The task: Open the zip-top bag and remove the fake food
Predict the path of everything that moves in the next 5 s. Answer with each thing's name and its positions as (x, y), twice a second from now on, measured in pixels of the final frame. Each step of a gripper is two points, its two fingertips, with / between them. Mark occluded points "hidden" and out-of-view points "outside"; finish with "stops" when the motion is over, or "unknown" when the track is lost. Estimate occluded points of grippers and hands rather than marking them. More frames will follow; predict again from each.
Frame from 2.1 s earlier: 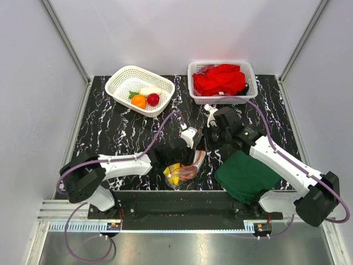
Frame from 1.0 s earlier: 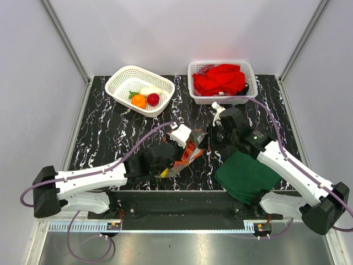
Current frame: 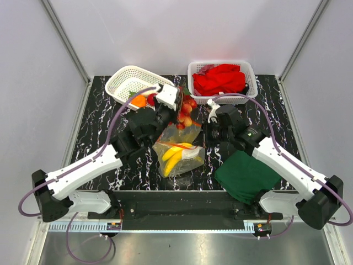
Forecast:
clear zip-top bag with orange zipper: (179, 149) (178, 146) (177, 146) (177, 146) (168, 149) (169, 154) (175, 157) (179, 156) (182, 154) stops
bunch of red fake lychees: (185, 108) (154, 70) (139, 78) (131, 84) stops
yellow fake banana bunch: (178, 157) (178, 156) (177, 156) (177, 156) (169, 158) (168, 160) (170, 162) (175, 162) (179, 163) stops
robot's left gripper: (181, 97)/(181, 97) (147, 56)/(147, 56) (129, 67)/(133, 64) (127, 74)/(136, 68) (165, 108)/(170, 110) (177, 135)/(177, 135) (183, 143)/(183, 143) (181, 150)/(181, 151) (188, 151)/(189, 151) (185, 147)/(190, 151) (183, 149)/(189, 153)
robot's right gripper: (193, 143)/(193, 143) (192, 144)/(192, 144) (191, 144)/(191, 144) (188, 144)/(188, 144) (177, 139)/(177, 139) (182, 148)/(182, 148) (191, 150)/(191, 150) (192, 144)/(192, 144) (189, 141)/(189, 141) (193, 140)/(193, 140) (193, 142)/(193, 142)

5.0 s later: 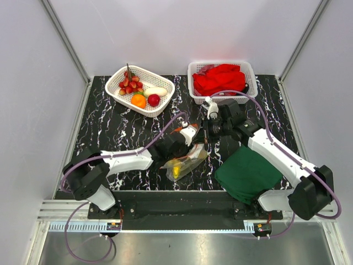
clear zip-top bag with orange zipper: (184, 153) (183, 154) (176, 152) (164, 148) (164, 146) (167, 146) (172, 148) (179, 151) (178, 154) (177, 151) (177, 150)
yellow fake banana bunch: (180, 162) (179, 161) (173, 159) (165, 156) (171, 151) (172, 150) (164, 150) (154, 137) (143, 112) (147, 93) (150, 91)
robot's left gripper: (183, 149)/(189, 153) (180, 150)/(184, 154) (172, 147)/(177, 150) (160, 142)/(165, 144) (167, 142)/(171, 143) (169, 141)/(174, 142) (158, 139)/(163, 140) (142, 136)/(147, 135) (131, 111)/(136, 108) (129, 78)/(133, 75) (131, 85)/(143, 78)
robot's right gripper: (193, 142)/(193, 142) (194, 144)/(194, 144) (192, 141)/(200, 140) (202, 136)/(216, 137) (188, 149)/(194, 150) (189, 145)/(189, 145) (198, 148)/(198, 148) (206, 150)/(206, 150) (204, 153)/(204, 153) (198, 146)/(210, 149) (206, 141)/(221, 142)

